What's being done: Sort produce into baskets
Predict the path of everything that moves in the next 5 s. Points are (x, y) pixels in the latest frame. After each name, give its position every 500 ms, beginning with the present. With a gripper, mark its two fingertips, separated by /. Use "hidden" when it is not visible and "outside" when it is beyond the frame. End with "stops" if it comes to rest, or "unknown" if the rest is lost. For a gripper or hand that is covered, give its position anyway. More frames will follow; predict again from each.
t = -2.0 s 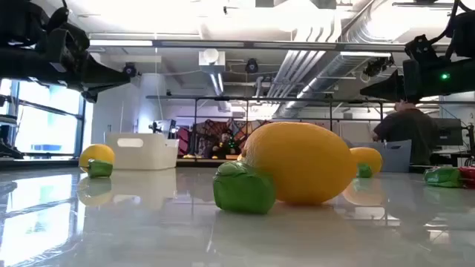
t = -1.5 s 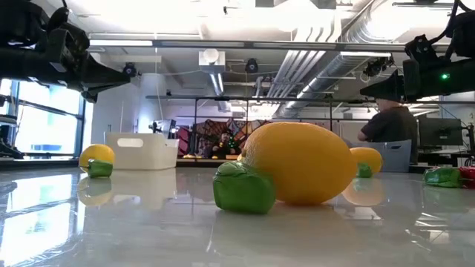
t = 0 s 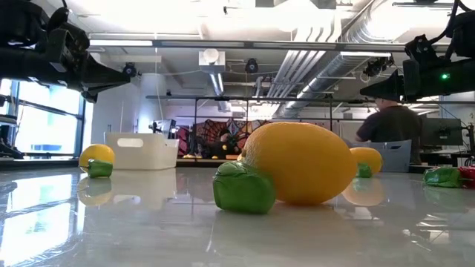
robot's right gripper: (361, 94)/(361, 94) (360, 89)/(360, 89) (358, 72)/(358, 72) (359, 61)/(358, 64) (366, 46)/(358, 59) (355, 107)/(359, 118) (344, 99)/(352, 104) (340, 101)/(345, 103) (339, 122)/(337, 123) (343, 137)/(345, 136) (337, 136)/(339, 136)

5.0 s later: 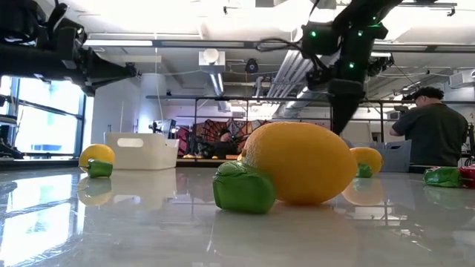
yellow lemon: (364, 161) (364, 161) (364, 161) (345, 154) (249, 102) (240, 86) (231, 70) (226, 63) (224, 61) (222, 59) (218, 66)
robot's left gripper: (132, 74)/(132, 74) (132, 73)/(132, 73) (132, 76)/(132, 76) (130, 80)/(130, 80) (135, 72)/(135, 72) (160, 67)/(160, 67) (200, 73)/(200, 73) (221, 82)/(221, 79) (223, 78)/(222, 69) (225, 73)/(222, 64) (222, 77)/(221, 71)
robot's right gripper: (337, 136)/(339, 136) (344, 155)/(348, 152) (353, 167)/(354, 163) (330, 156)/(333, 155) (239, 95)/(243, 98) (224, 63)/(227, 67) (222, 47)/(223, 51) (227, 56)/(228, 61) (218, 51)/(221, 55) (216, 50)/(220, 54) (218, 50)/(225, 54)

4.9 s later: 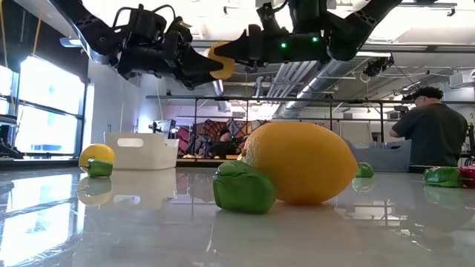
yellow lemon: (220, 60) (209, 88) (161, 108) (145, 131) hidden hidden hidden hidden hidden hidden hidden
robot's left gripper: (224, 75)/(222, 69) (202, 100)/(204, 98) (151, 115)/(155, 117) (138, 135)/(137, 138) (132, 148)/(133, 150) (136, 147)/(138, 151) (136, 142)/(135, 148) (158, 126)/(160, 128) (180, 106)/(180, 106) (186, 94)/(186, 93) (184, 83)/(184, 83)
robot's right gripper: (216, 51)/(223, 56) (233, 54)/(241, 55) (238, 72)/(245, 72) (238, 74)/(245, 73) (239, 77)/(246, 76) (240, 78)/(246, 77) (240, 79)/(246, 78) (243, 85)/(249, 83) (246, 88)/(249, 87) (246, 104)/(246, 104) (257, 126)/(257, 126)

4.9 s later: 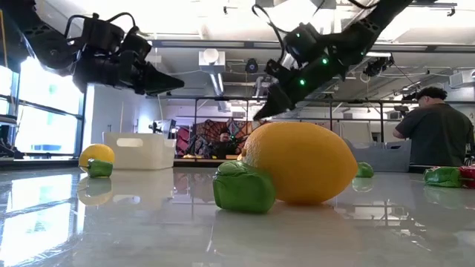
red pepper: hidden hidden hidden hidden hidden hidden hidden hidden hidden (299, 125) (331, 126)
robot's left gripper: (184, 84)/(184, 84) (185, 75)/(185, 75) (193, 93)/(193, 92) (197, 98)/(197, 98) (194, 107)/(194, 107) stops
robot's right gripper: (254, 121)/(254, 121) (261, 131)/(261, 131) (257, 127)/(257, 127) (251, 141)/(251, 141) (247, 142)/(247, 142) (257, 156)/(260, 157) (262, 176)/(263, 175) (263, 175)/(263, 175) (266, 147)/(267, 147) (304, 120)/(304, 120) (340, 129)/(340, 129)

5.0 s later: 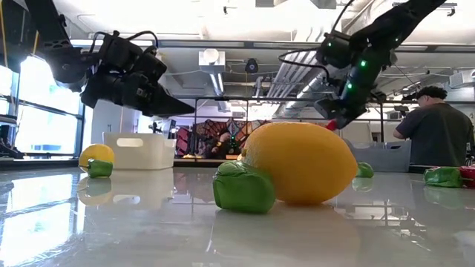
robot's left gripper: (194, 111)/(193, 111) (193, 111)/(193, 111) (193, 111)/(193, 111) (193, 111)/(193, 111) (193, 111)/(193, 111) (194, 112)/(194, 112) (191, 119)/(191, 119) (189, 124)/(189, 123) (190, 121)/(190, 121) (193, 116)/(193, 116) (190, 122)/(190, 122)
robot's right gripper: (340, 129)/(340, 129) (345, 154)/(345, 154) (345, 159)/(348, 158) (340, 148)/(348, 146) (323, 123)/(324, 123) (305, 118)/(305, 118) (314, 114)/(314, 114) (373, 120)/(374, 120) (359, 135)/(368, 136) (348, 161)/(365, 159) (348, 172)/(365, 170)

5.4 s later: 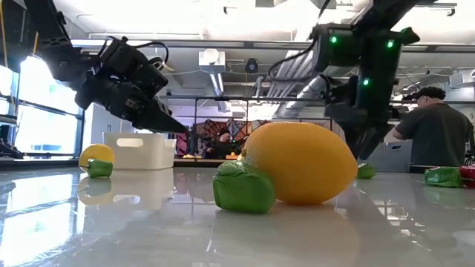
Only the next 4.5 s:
small green pepper: (365, 171) (365, 171) (365, 171) (367, 171) hidden hidden (266, 111) (262, 103) (256, 90) (252, 92)
robot's left gripper: (185, 131)/(185, 131) (185, 131)/(185, 131) (186, 129)/(186, 129) (183, 134)/(183, 134) (184, 133)/(184, 133) (184, 130)/(184, 130) (213, 104)/(212, 105) (234, 75)/(230, 79) (246, 85)/(243, 90) (249, 79)/(245, 83)
robot's right gripper: (353, 162)/(363, 159) (370, 164)/(365, 160) (369, 163)/(361, 158) (382, 168)/(373, 164) (374, 176)/(373, 175) (320, 160)/(320, 160) (273, 123)/(273, 123) (269, 118)/(269, 118) (261, 105)/(261, 105) (258, 110)/(258, 110)

